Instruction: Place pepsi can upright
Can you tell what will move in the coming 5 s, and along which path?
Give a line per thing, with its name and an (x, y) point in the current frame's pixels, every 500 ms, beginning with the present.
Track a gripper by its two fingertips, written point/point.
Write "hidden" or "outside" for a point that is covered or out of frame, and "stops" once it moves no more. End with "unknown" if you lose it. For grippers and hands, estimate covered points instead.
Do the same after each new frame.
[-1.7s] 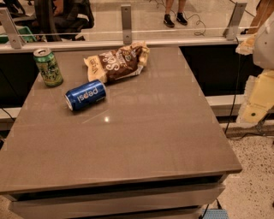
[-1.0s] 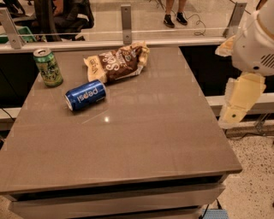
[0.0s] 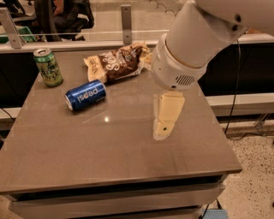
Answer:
blue Pepsi can: (86, 95) (86, 95) (86, 95) (86, 95) (86, 95) (86, 95) (86, 95) (86, 95) (86, 96) (83, 89) (85, 85)
robot gripper with yellow fingers: (159, 137)/(142, 62) (136, 127)/(114, 59) (110, 122)/(85, 62) (88, 120)/(61, 66) (77, 119)/(50, 70) (83, 116)/(56, 70) (89, 115)/(63, 72) (90, 113)/(69, 77) (88, 109)/(75, 86) (83, 102)/(75, 81) (83, 100)/(76, 77)

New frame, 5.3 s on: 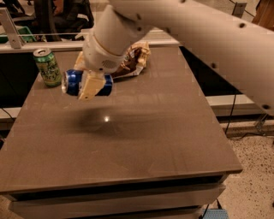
blue Pepsi can: (87, 83) (92, 91) (97, 94) (108, 94) (124, 96) (133, 98) (132, 96) (138, 91) (147, 91) (153, 95) (160, 100)
robot gripper with yellow fingers: (83, 99)/(77, 75) (83, 105)/(83, 79) (86, 105)/(91, 81) (96, 103)/(104, 80) (112, 102)/(122, 82) (122, 102)/(134, 84) (120, 101)/(132, 83) (127, 94)/(142, 78) (136, 94)/(152, 78) (142, 98)/(158, 83) (148, 102)/(165, 87)

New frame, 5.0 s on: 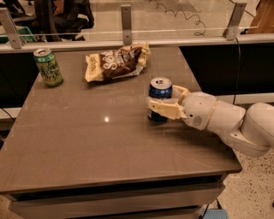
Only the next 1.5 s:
robot gripper with yellow fingers: (148, 102)/(165, 87) (148, 106)/(167, 87) (149, 115)/(172, 84) (164, 115)/(193, 73)

